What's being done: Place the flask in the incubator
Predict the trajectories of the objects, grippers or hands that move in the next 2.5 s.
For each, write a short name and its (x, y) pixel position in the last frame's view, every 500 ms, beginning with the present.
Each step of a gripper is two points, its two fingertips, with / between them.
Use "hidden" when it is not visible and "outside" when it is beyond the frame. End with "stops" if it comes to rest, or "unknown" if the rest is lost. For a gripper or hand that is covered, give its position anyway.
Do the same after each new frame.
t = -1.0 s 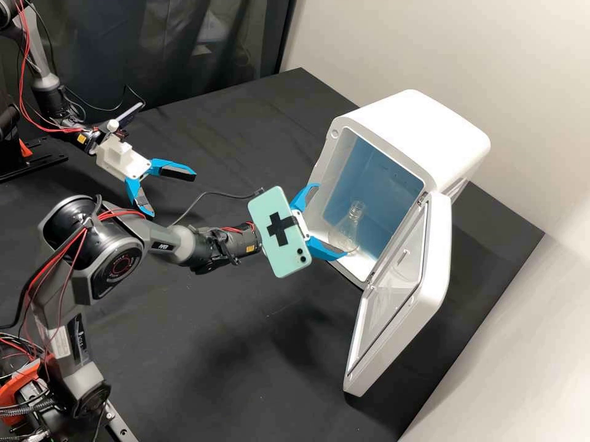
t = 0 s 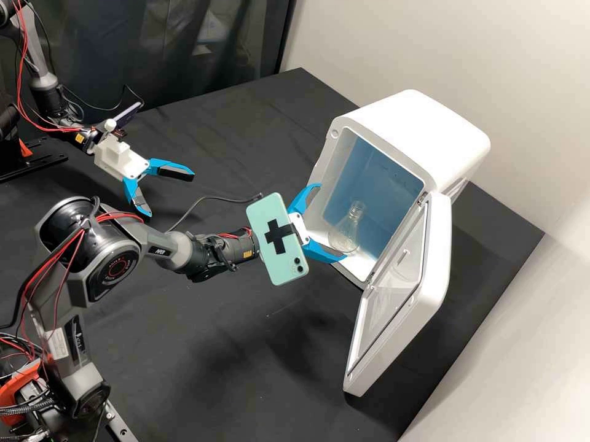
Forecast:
robot's left gripper: (145, 213)/(189, 173) (143, 212)/(188, 172) (142, 210)/(188, 170) (140, 212)/(187, 172) (140, 208)/(186, 165) (95, 234)/(157, 192)

